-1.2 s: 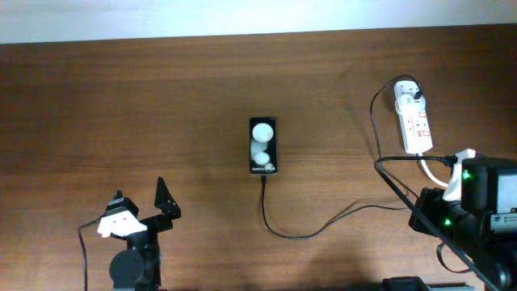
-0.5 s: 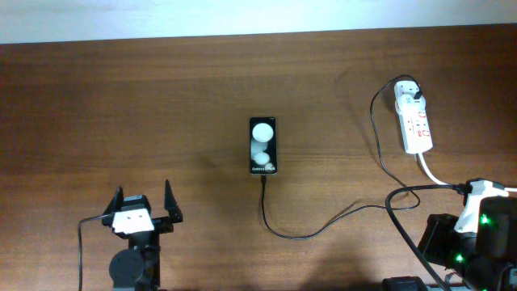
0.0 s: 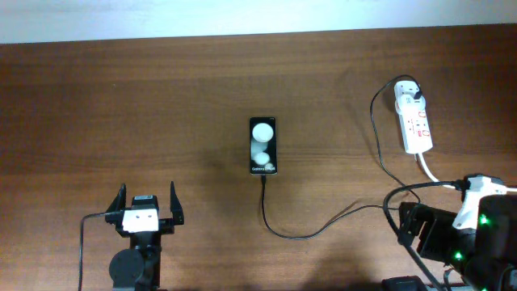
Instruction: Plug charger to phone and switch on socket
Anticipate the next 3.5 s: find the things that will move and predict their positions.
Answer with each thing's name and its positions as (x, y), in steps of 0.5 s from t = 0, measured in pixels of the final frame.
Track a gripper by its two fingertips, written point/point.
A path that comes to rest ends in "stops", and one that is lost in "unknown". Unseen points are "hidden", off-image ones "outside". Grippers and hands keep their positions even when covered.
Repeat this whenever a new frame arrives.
robot's right gripper: (403, 206)/(455, 219) (388, 194)/(433, 203) (403, 163)/(444, 171) (379, 167)/(417, 173) (372, 171)/(408, 176) (367, 174)/(411, 172) stops

